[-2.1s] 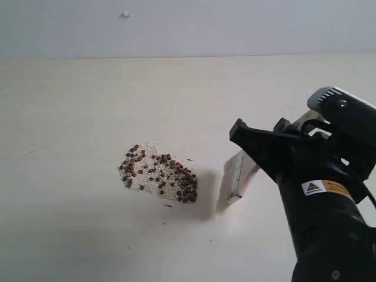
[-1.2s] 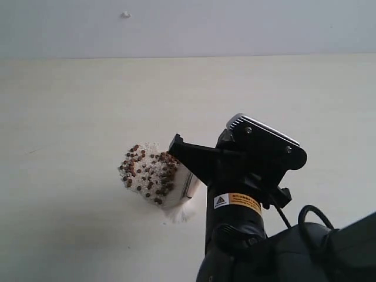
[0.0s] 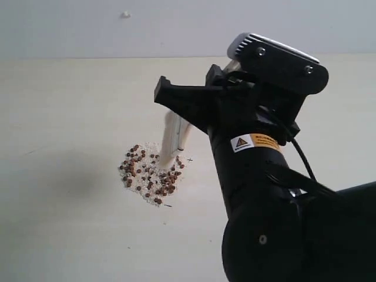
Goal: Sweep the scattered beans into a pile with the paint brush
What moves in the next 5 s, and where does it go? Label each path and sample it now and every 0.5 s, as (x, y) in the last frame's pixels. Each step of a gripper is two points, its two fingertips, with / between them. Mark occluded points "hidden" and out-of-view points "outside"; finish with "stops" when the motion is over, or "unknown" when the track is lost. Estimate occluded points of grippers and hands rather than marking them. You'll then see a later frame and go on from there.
white paint brush: (193, 115) (132, 132) (126, 143) (137, 147) (149, 139) (153, 119) (176, 97) (200, 74) (202, 85) (188, 87) (175, 94)
brown beans and white grains: (151, 174) (151, 174) (151, 174) (152, 174) hidden hidden hidden (164, 175) stops
robot's right gripper: (211, 71)/(219, 74) (144, 85)/(152, 87) (136, 97)/(144, 98) (150, 108)/(157, 110) (160, 95)/(167, 96) (156, 64)/(164, 64) (168, 49)/(175, 45) (178, 35)/(183, 30) (196, 45)/(200, 43) (161, 54)/(164, 51) (155, 60)/(158, 57)

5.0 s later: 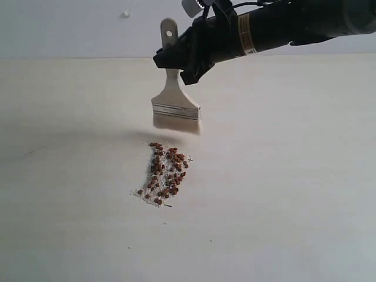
white paint brush: (175, 94) (164, 110) (160, 122) (163, 105) (169, 98) (174, 100) (167, 111) (163, 116) (175, 98) (219, 94) (263, 103)
robot's right gripper: (155, 60)/(158, 57) (146, 78)/(148, 75) (141, 89)/(142, 86) (145, 61)/(147, 58) (152, 58)/(154, 55) (157, 70)/(159, 67) (146, 82)/(148, 80) (145, 85)/(146, 82) (156, 61)/(159, 59) (223, 26)/(229, 25) (273, 34)/(280, 36)

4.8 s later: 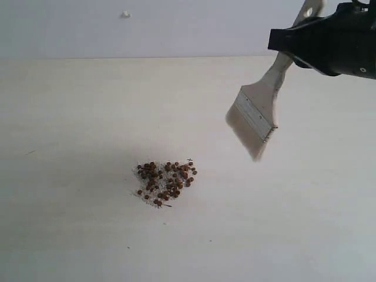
white paint brush: (264, 96) (262, 113) (274, 101) (293, 96) (267, 115) (232, 133) (209, 144) (204, 143) (211, 127) (181, 134) (158, 153)
robot's right gripper: (273, 37)/(280, 38) (272, 68)/(278, 69) (278, 53)/(285, 54) (307, 39)/(314, 40) (252, 98)/(258, 98) (219, 100)/(225, 100) (212, 103)/(218, 103) (210, 103)/(216, 103) (224, 87)/(230, 88) (181, 73)/(187, 72) (136, 127)/(141, 124)

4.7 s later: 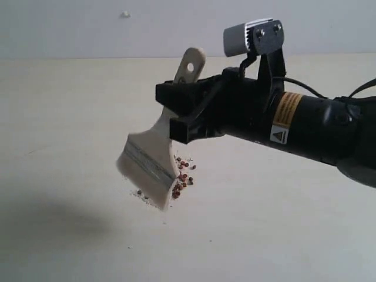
white paint brush: (159, 144) (158, 159) (158, 174) (150, 161) (141, 140) (138, 130) (142, 138) (147, 145) (153, 147) (188, 137) (240, 126)
brown beans and white grains: (164, 180) (164, 179) (164, 179) (166, 177) (168, 175) (169, 174) hidden hidden hidden hidden (172, 173)
robot's right gripper: (157, 92)/(162, 90) (131, 130)/(136, 127) (143, 133)/(148, 130) (152, 118)/(157, 115) (151, 86)/(157, 84) (151, 90)/(158, 91) (142, 103)/(149, 105) (165, 108)/(172, 109) (173, 107)/(180, 109) (146, 64)/(154, 65) (238, 74)/(246, 75)

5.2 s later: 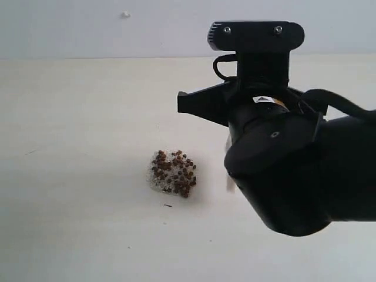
white paint brush: (242, 135) (266, 95) (290, 108) (301, 113) (278, 118) (257, 159) (250, 177) (247, 187) (245, 194) (244, 198) (244, 198)
robot's right gripper: (237, 86)/(245, 86) (261, 44)/(269, 42) (280, 61)/(288, 59) (285, 77)/(290, 73) (248, 81)/(251, 78) (249, 100)/(252, 101) (239, 138)/(242, 139) (240, 138)/(244, 141) (235, 106)/(248, 114) (274, 56)/(285, 61) (357, 103)/(357, 103)

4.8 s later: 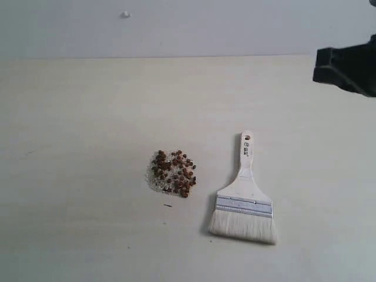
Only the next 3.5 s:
robot's right gripper: (316, 77)/(316, 77) outside outside outside outside stops

